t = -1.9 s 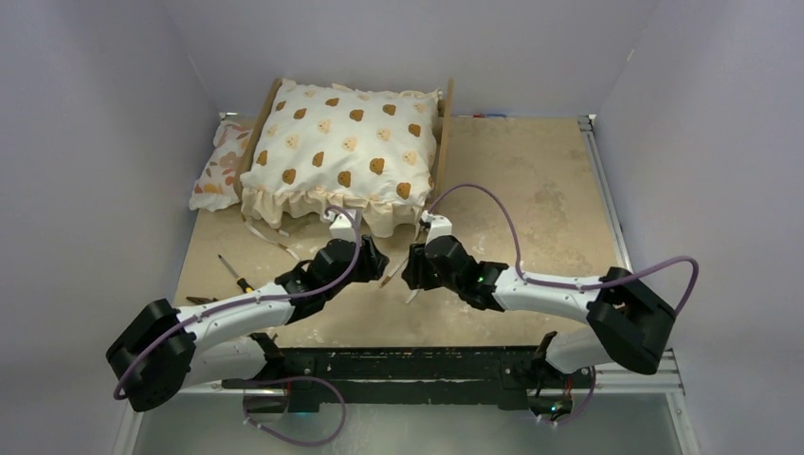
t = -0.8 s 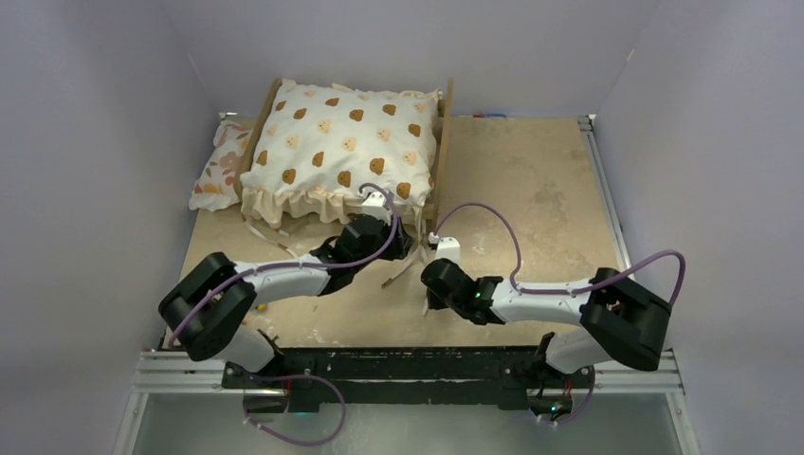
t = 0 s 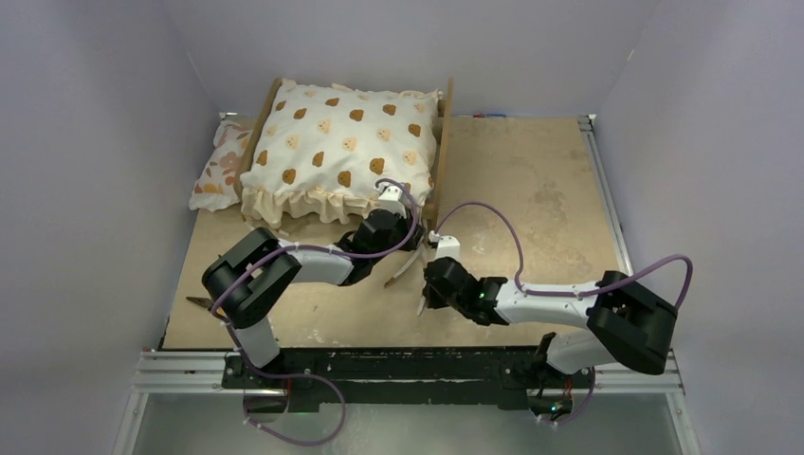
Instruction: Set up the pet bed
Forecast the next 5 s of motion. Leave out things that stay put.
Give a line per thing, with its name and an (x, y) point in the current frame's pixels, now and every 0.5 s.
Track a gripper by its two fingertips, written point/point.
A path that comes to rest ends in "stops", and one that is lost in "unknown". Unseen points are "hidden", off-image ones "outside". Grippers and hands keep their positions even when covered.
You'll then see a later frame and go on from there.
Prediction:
robot's left gripper: (423, 228)/(425, 228) (419, 232)/(420, 232) (415, 233)/(416, 233) (416, 235)/(417, 235) (417, 236)/(418, 237) (414, 239)/(420, 240) (390, 236)/(403, 240) (388, 250)/(401, 258) (404, 251)/(405, 252) stops
robot's right gripper: (425, 290)/(425, 290) (432, 251)/(432, 251) (433, 229)/(433, 229) (433, 226)/(433, 226) (431, 227)/(431, 227) (418, 235)/(418, 235) (412, 240)/(412, 240) (411, 241)/(411, 241) (411, 240)/(411, 240) (419, 235)/(431, 237) (399, 264)/(418, 263)

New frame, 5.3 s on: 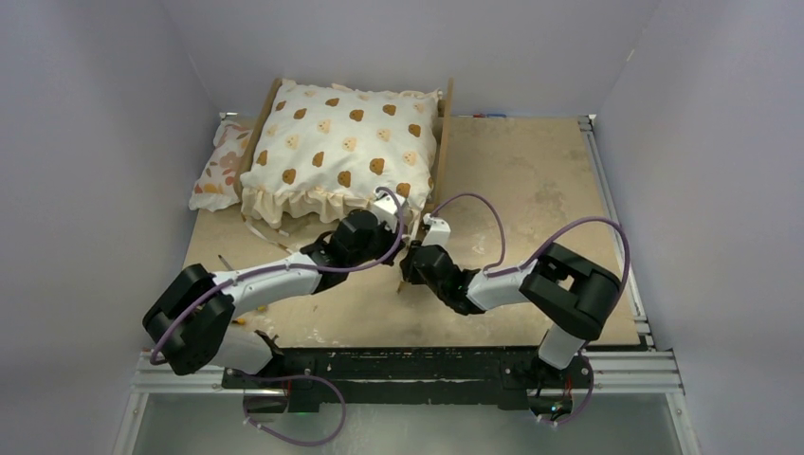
robot's left gripper: (403, 243)/(405, 243) (425, 182)/(427, 183) (394, 126)/(395, 126) (384, 125)/(385, 125) (376, 117)/(377, 117) (392, 115)/(394, 115) (360, 113)/(361, 113) (340, 182)/(342, 182) (355, 275)/(357, 275) (349, 264)/(350, 263) (373, 271)/(379, 270)
robot's right gripper: (401, 262)/(408, 262) (430, 258)/(430, 258) (425, 242)/(425, 242) (432, 238)/(432, 238) (438, 234)/(438, 234) (436, 221)/(436, 221) (435, 237)/(435, 237) (442, 205)/(442, 205) (447, 202)/(447, 202) (451, 200)/(451, 200) (459, 207)/(459, 207)

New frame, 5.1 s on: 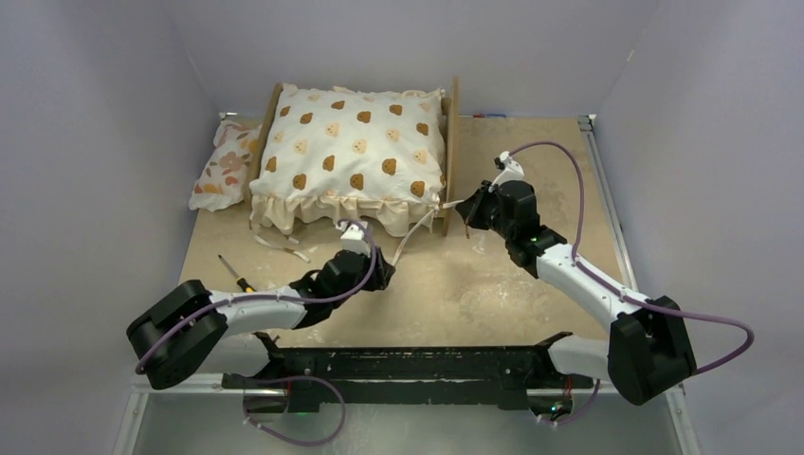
robot's left gripper: (380, 265)/(393, 267) (410, 223)/(424, 231) (426, 224)/(430, 227) (421, 235)/(422, 236) (421, 205)/(433, 213) (428, 214)/(439, 222) (433, 225)/(434, 226) (435, 227)/(436, 228) (437, 248)/(446, 251) (394, 227)/(408, 230) (336, 240)/(352, 240)
robot's right gripper: (459, 205)/(459, 205) (457, 203)/(457, 203) (456, 203)/(456, 203) (456, 202)/(456, 202) (456, 202)/(456, 202) (456, 201)/(456, 201) (456, 199)/(456, 199) (460, 198)/(460, 198) (465, 238)/(465, 239) (448, 234)/(465, 235) (397, 231)/(407, 229)

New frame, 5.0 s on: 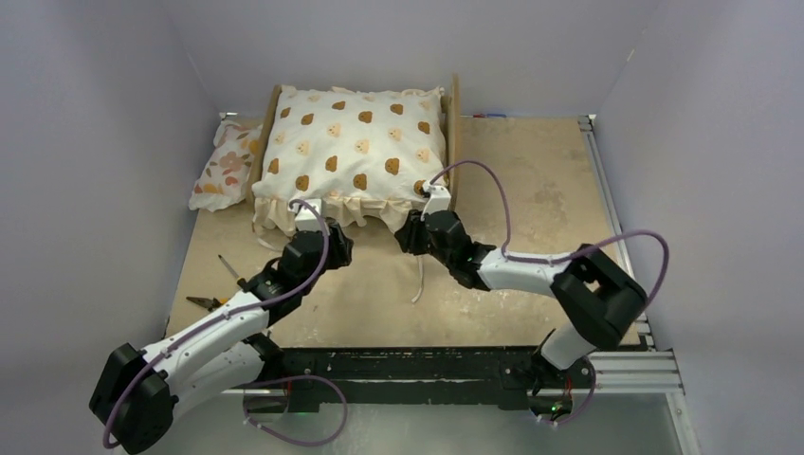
wooden pet bed with bear-print cushion: (356, 156) (358, 156) (358, 156) (358, 156) (358, 156) (358, 156) (381, 159) stops
robot's left gripper: (335, 241)/(351, 240) (318, 238)/(334, 236) (312, 239)/(328, 236) (310, 240)/(326, 238) (310, 240)/(326, 237) (308, 240)/(325, 238) (309, 232)/(328, 228) (287, 179)/(307, 169) (236, 149)/(256, 139) (225, 155)/(252, 152) (225, 154)/(226, 154)
robot's right gripper: (397, 232)/(406, 231) (438, 247)/(453, 249) (427, 230)/(437, 230) (426, 228)/(436, 228) (432, 214)/(438, 215) (445, 217)/(445, 217) (479, 213)/(479, 213) (472, 205)/(501, 211) (468, 207)/(498, 210) (463, 209)/(493, 211) (459, 212)/(488, 211)

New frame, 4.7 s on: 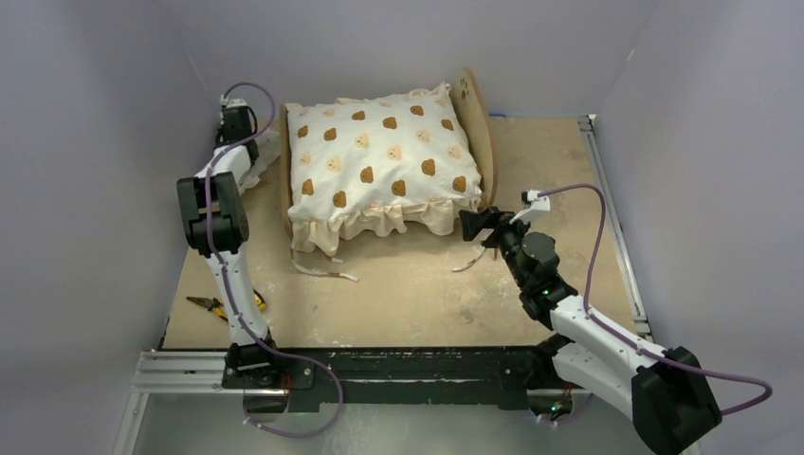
small floral pillow: (235, 161) (239, 147) (296, 117) (338, 140) (354, 136) (387, 126) (411, 121) (419, 122) (421, 123) (435, 118) (438, 116)
robot's left gripper: (236, 157)/(240, 156) (226, 132)/(227, 130) (287, 118)/(288, 117) (330, 140)/(330, 138) (331, 137)/(331, 136) (309, 132)/(319, 116) (241, 153)/(266, 142) (243, 175)/(271, 167) (233, 182)/(261, 173) stops
robot's right gripper: (462, 210)/(492, 211) (453, 213)/(482, 209) (394, 210)/(424, 191) (329, 204)/(363, 178) (335, 175)/(342, 172) (395, 124)/(395, 124) (436, 112)/(436, 112) (465, 114)/(485, 109) (402, 117)/(437, 104) (417, 142)/(452, 129) (429, 139)/(465, 126)

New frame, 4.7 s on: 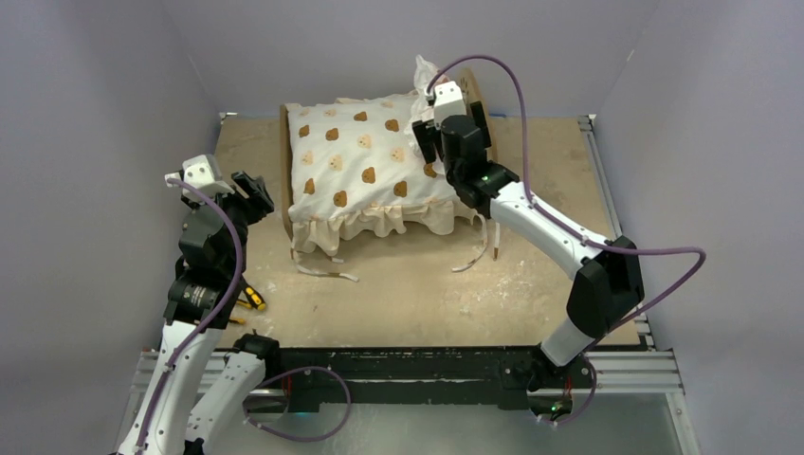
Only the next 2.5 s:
robot's left gripper: (233, 186)/(260, 177) (235, 188)/(262, 179) (233, 188)/(261, 179) (233, 188)/(262, 179) (218, 186)/(252, 178) (169, 233)/(216, 218)
robot's right gripper: (434, 136)/(471, 123) (421, 145)/(455, 134) (439, 129)/(445, 126) (437, 137)/(457, 126) (484, 123)/(530, 122) (549, 181)/(590, 193)

